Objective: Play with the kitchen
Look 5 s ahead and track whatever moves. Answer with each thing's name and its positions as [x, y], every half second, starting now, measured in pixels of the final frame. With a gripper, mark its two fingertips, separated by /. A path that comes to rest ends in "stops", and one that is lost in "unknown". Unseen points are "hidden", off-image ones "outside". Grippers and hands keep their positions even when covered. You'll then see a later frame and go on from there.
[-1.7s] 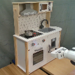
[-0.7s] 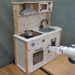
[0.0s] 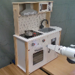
white robot gripper: [46, 46]/[50, 49] [44, 44]/[47, 48] [42, 44]/[45, 48] [40, 44]/[43, 48] [39, 44]/[42, 48] [38, 43]/[40, 48] [36, 42]/[38, 47] [34, 42]/[36, 47] [33, 42]/[35, 48] [32, 42]/[34, 48] [32, 42]/[34, 47]

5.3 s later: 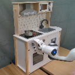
white robot gripper: [32, 42]/[34, 47] [32, 42]/[34, 47] [32, 43]/[34, 47] [32, 43]/[34, 46] [32, 43]/[34, 46] [32, 43]/[34, 45] [32, 44]/[35, 45] [31, 44]/[35, 44] [31, 45]/[35, 44] [31, 45]/[35, 44] [32, 45]/[35, 43]

